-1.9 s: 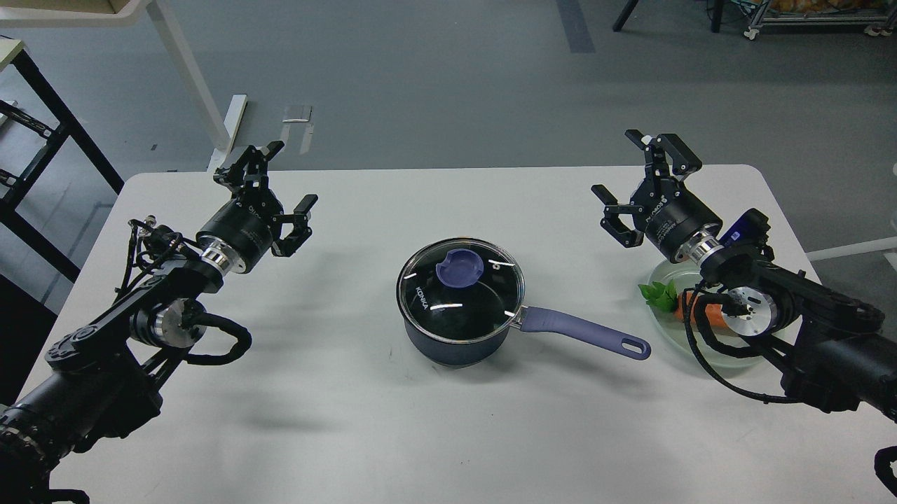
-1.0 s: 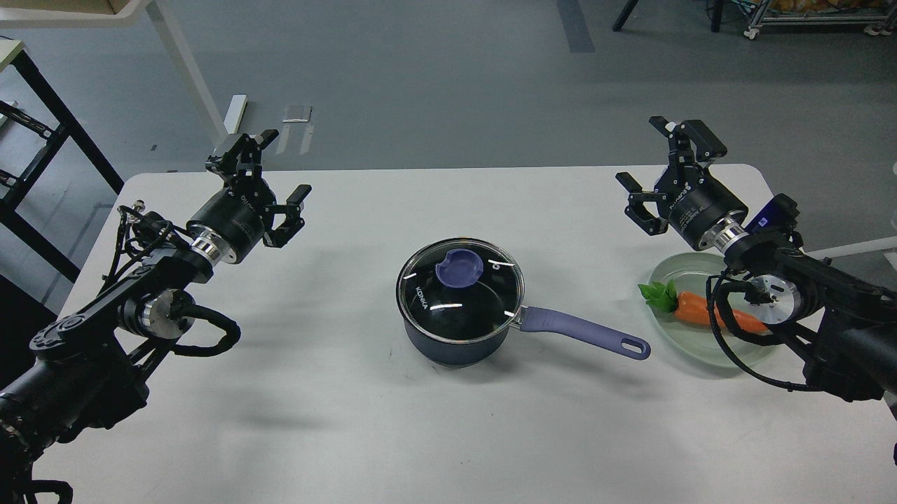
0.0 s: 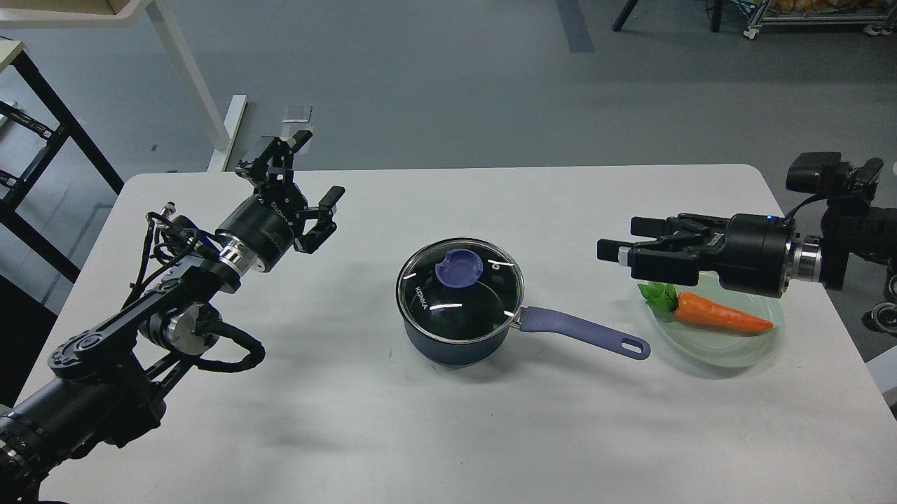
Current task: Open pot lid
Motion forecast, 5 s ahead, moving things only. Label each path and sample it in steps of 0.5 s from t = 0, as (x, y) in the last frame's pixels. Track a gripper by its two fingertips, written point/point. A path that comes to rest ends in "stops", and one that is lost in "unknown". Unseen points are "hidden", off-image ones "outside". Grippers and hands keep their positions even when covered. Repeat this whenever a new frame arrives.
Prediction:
glass pot lid with blue knob: (460, 290) (460, 290) (460, 290) (460, 290) (460, 290) (460, 290) (460, 290) (460, 290) (460, 290) (465, 293) (443, 275)
robot's left gripper: (305, 132)/(337, 183) (305, 128)/(337, 180) (299, 126)/(332, 178) (299, 125)/(332, 177) (309, 123)/(332, 176) (409, 131)/(392, 158) (495, 266)/(468, 213) (493, 287)/(470, 234) (487, 295)/(463, 245) (488, 284)/(474, 257) (494, 266)/(483, 244)
robot's right gripper: (601, 257)/(632, 234) (592, 348)/(613, 301) (562, 352)/(579, 306) (572, 349)/(580, 326) (584, 349)/(589, 334) stops

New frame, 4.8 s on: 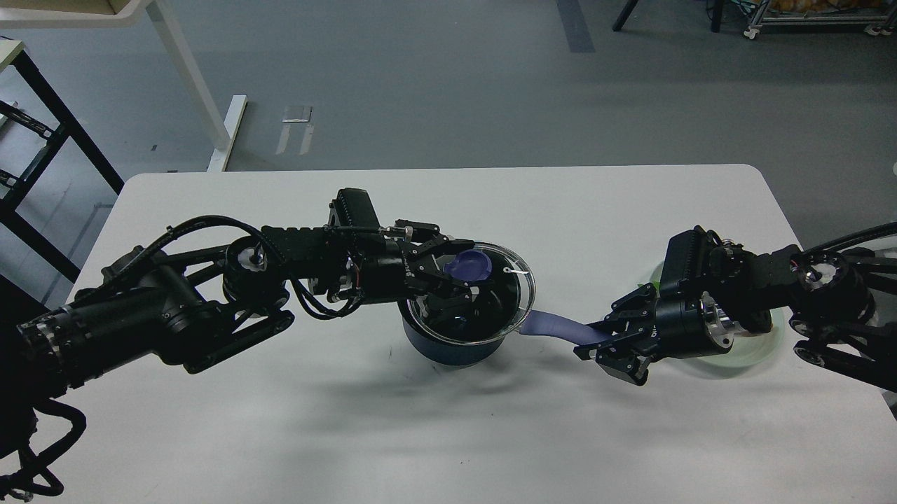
glass pot lid with blue knob: (471, 293) (396, 245) (307, 256) (201, 333) (200, 345) stops
robot's left gripper: (489, 276)/(479, 255) (449, 229)/(438, 206) (278, 253)/(265, 230) (200, 324)/(185, 304) (212, 344)/(183, 305) (217, 313)/(178, 277) (180, 106)/(174, 152) (175, 78)/(210, 132) (199, 95)/(233, 149) (214, 96)/(248, 149) (239, 116)/(273, 167)
robot's right gripper: (583, 354)/(589, 339) (584, 355)/(589, 339) (584, 354)/(589, 339) (584, 354)/(589, 339) (584, 355)/(590, 339) (584, 355)/(590, 338) (585, 354)/(591, 338) (587, 371)/(604, 321) (603, 316)/(627, 269) (618, 59)/(635, 91) (654, 89)/(622, 141)

